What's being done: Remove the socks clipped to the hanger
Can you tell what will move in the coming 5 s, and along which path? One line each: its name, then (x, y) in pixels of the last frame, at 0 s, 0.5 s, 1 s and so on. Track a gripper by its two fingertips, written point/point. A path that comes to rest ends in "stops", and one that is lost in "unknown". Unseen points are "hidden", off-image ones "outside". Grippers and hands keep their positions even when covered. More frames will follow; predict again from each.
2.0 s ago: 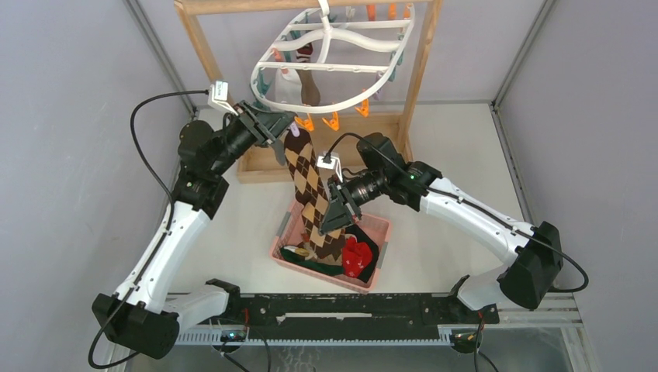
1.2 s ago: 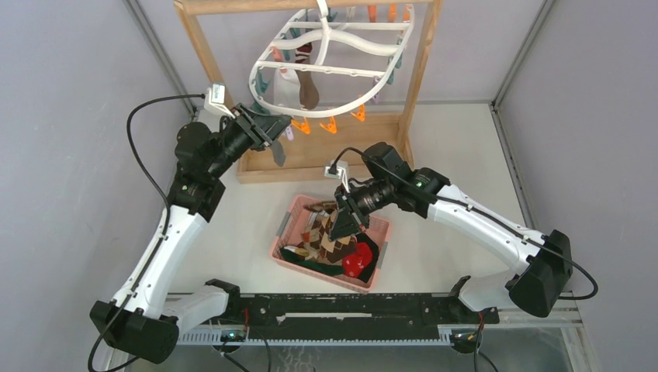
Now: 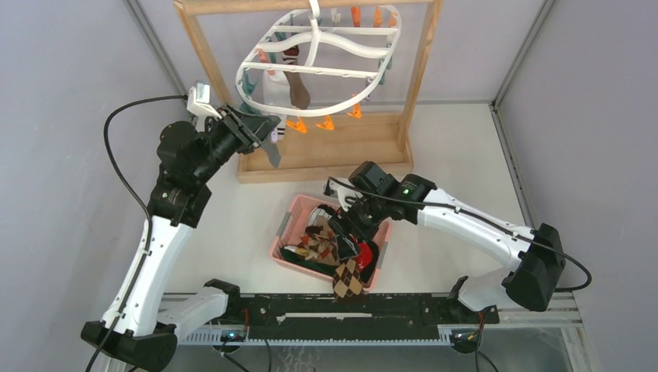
grey sock: (264, 140) (260, 140) (258, 143) (260, 141) (261, 142) (264, 142) (254, 131) (253, 129) (252, 125) (251, 115) (252, 108)
white sock with black stripes: (277, 104) (273, 103) (267, 103) (269, 103) (269, 103) (274, 102) (270, 98) (274, 97) (277, 94) (282, 90) (284, 86)
brown sock with striped cuff: (296, 79) (293, 80) (287, 81) (288, 80) (289, 80) (292, 80) (291, 77) (298, 77) (304, 76) (309, 75) (314, 76)
robot's left gripper: (273, 120)/(278, 118) (268, 118)/(273, 114) (269, 121)/(275, 117) (271, 121)/(276, 118) (276, 123)/(281, 119) (276, 126)/(284, 121) (267, 143)/(291, 134) (249, 163)/(276, 150) (243, 171)/(269, 157) (239, 155)/(264, 143) (247, 127)/(271, 116)
robot's right gripper: (340, 255)/(353, 237) (343, 259)/(353, 244) (346, 263)/(353, 253) (342, 235)/(342, 235) (334, 235)/(340, 228) (327, 237)/(342, 218) (328, 239)/(343, 220) (330, 239)/(346, 220) (333, 241)/(348, 222) (339, 240)/(355, 221) (344, 243)/(361, 225)

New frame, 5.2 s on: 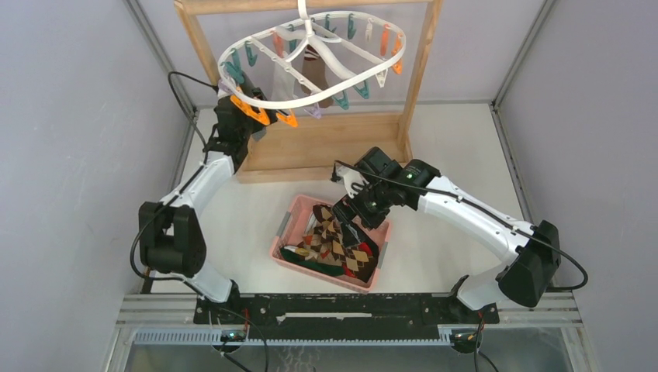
grey sock: (252, 107) (257, 97) (242, 102) (243, 122) (250, 134) (260, 143) (279, 143) (296, 141) (310, 138) (311, 145) (306, 151)
white sock with black stripes: (284, 85) (291, 77) (285, 74) (270, 93) (272, 101) (263, 101) (263, 101) (263, 102) (263, 106) stops
brown sock with striped cuff: (316, 76) (327, 75) (325, 80) (299, 76) (291, 78) (277, 82) (279, 82) (278, 84) (274, 88) stops
robot's left gripper: (247, 119)/(272, 108) (256, 106)/(256, 106) (243, 106)/(243, 106) (243, 120)/(243, 120) (248, 134)/(248, 134) (259, 152)/(259, 152) (282, 150)/(282, 150) (320, 137)/(320, 137) (333, 133)/(333, 133) (319, 140)/(319, 140) (317, 153)/(317, 153)
robot's right gripper: (346, 244)/(363, 226) (349, 246)/(366, 229) (344, 244)/(362, 228) (341, 242)/(359, 227) (341, 243)/(358, 226) (338, 237)/(356, 221) (345, 225)/(364, 211) (364, 213)/(386, 203) (362, 200)/(383, 192) (331, 184)/(351, 173) (311, 184)/(329, 168)

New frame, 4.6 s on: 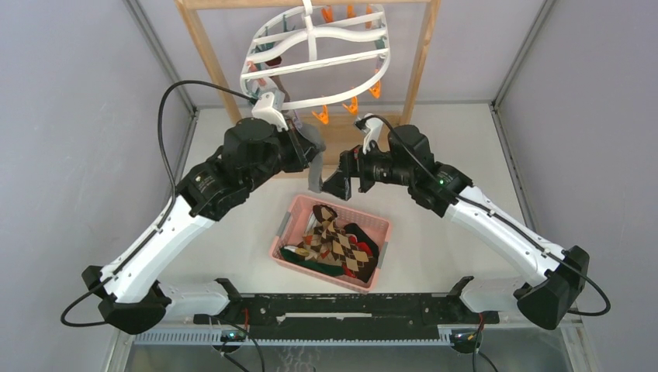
grey sock: (308, 149) (306, 151) (306, 158) (305, 162) (301, 162) (296, 168) (290, 174) (286, 182) (302, 181) (347, 144) (377, 120)
white sock with black stripes: (267, 108) (263, 108) (264, 108) (266, 109) (270, 110) (271, 114) (271, 118) (268, 122) (270, 127) (269, 129) (283, 137)
brown sock with striped cuff: (277, 88) (273, 90) (272, 90) (272, 90) (272, 91) (271, 92) (271, 94) (269, 95) (267, 100) (264, 104) (269, 115)
robot's left gripper: (320, 147)/(320, 147) (315, 153)/(315, 153) (313, 160)/(313, 160) (296, 157)/(309, 153) (256, 161)/(282, 148) (241, 152)/(265, 135) (245, 127)/(270, 114) (215, 143)/(238, 130) (231, 139)/(251, 128) stops
robot's right gripper: (322, 186)/(340, 172) (307, 182)/(326, 166) (310, 173)/(311, 173) (312, 180)/(312, 180) (315, 184)/(315, 184) (312, 190)/(312, 190) (309, 197)/(309, 197) (293, 214)/(293, 214) (306, 216)/(306, 216) (359, 158)/(359, 158) (389, 125)/(389, 125)

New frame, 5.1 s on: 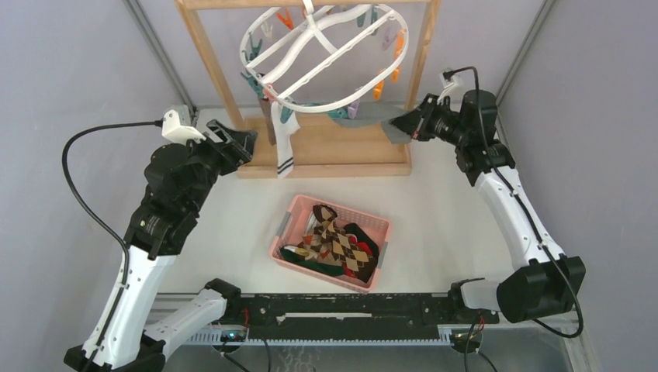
grey sock: (379, 118) (405, 99) (382, 125) (371, 144) (358, 155) (350, 161) (350, 164) (349, 167) (349, 170) stops
white oval clip hanger: (323, 57) (310, 49) (312, 51) (308, 50) (314, 53) stops
white sock with black stripes: (285, 138) (312, 151) (330, 145) (313, 145) (294, 152) (289, 140) (289, 143) (288, 145) (290, 148) (296, 149) (296, 148)
brown sock with striped cuff: (269, 116) (270, 137) (287, 153) (271, 132) (264, 139) (260, 124) (261, 127) (262, 130) stops
robot's left gripper: (234, 141)/(254, 132) (240, 143)/(260, 134) (245, 143)/(265, 135) (264, 131)/(284, 122) (303, 130)/(325, 124) (313, 123)/(332, 121) (297, 129)/(316, 128) (292, 126)/(309, 125) (312, 126)/(326, 126) (320, 127)/(335, 127) (324, 117)/(339, 118)
robot's right gripper: (393, 120)/(393, 120) (419, 98)/(419, 98) (388, 127)/(388, 127) (377, 151)/(377, 151) (363, 164)/(363, 164) (360, 172)/(360, 172) (359, 174)/(359, 174) (357, 182)/(357, 182) (352, 188)/(352, 188) (349, 193)/(349, 193) (349, 195)/(349, 195)

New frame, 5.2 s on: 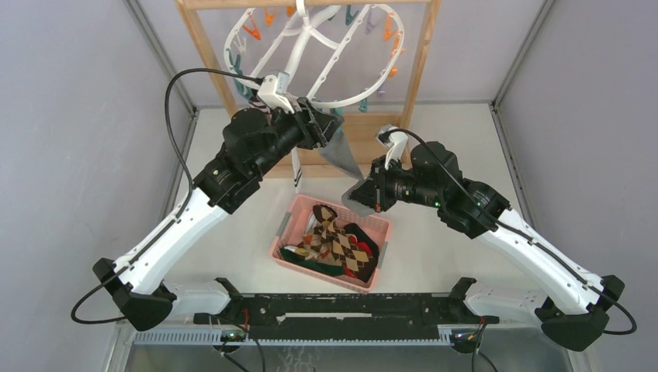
grey sock: (347, 173) (347, 173) (347, 173) (347, 174) (350, 173) (351, 174) (349, 176) (349, 177) (349, 179) (354, 203) (354, 219)
robot's right gripper: (349, 196)/(349, 196) (350, 196)/(350, 196) (351, 197)/(351, 197) (352, 199)/(352, 199) (352, 200)/(352, 200) (351, 201)/(351, 201) (349, 204)/(349, 204) (349, 204)/(349, 204) (349, 206)/(349, 206) (350, 214)/(350, 214) (352, 222)/(352, 222)

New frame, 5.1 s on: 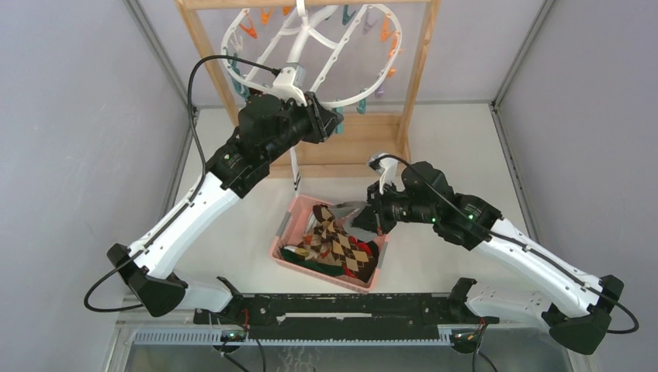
grey sock: (354, 221) (357, 242) (359, 259) stops
robot's left gripper: (335, 115)/(340, 116) (321, 113)/(337, 115) (315, 118)/(334, 120) (306, 123)/(331, 126) (279, 135)/(309, 135) (264, 148)/(293, 148) (265, 149)/(294, 148) (263, 152)/(293, 151) (267, 150)/(298, 150) (261, 148)/(292, 146) (268, 154)/(299, 152)
robot's right gripper: (351, 223)/(351, 223) (346, 250)/(349, 248) (354, 256)/(368, 246) (358, 244)/(369, 236) (348, 255)/(358, 245) (339, 261)/(348, 251) (320, 230)/(331, 216) (328, 250)/(338, 239) (329, 252)/(338, 240) (327, 222)/(339, 205) (337, 224)/(351, 210)

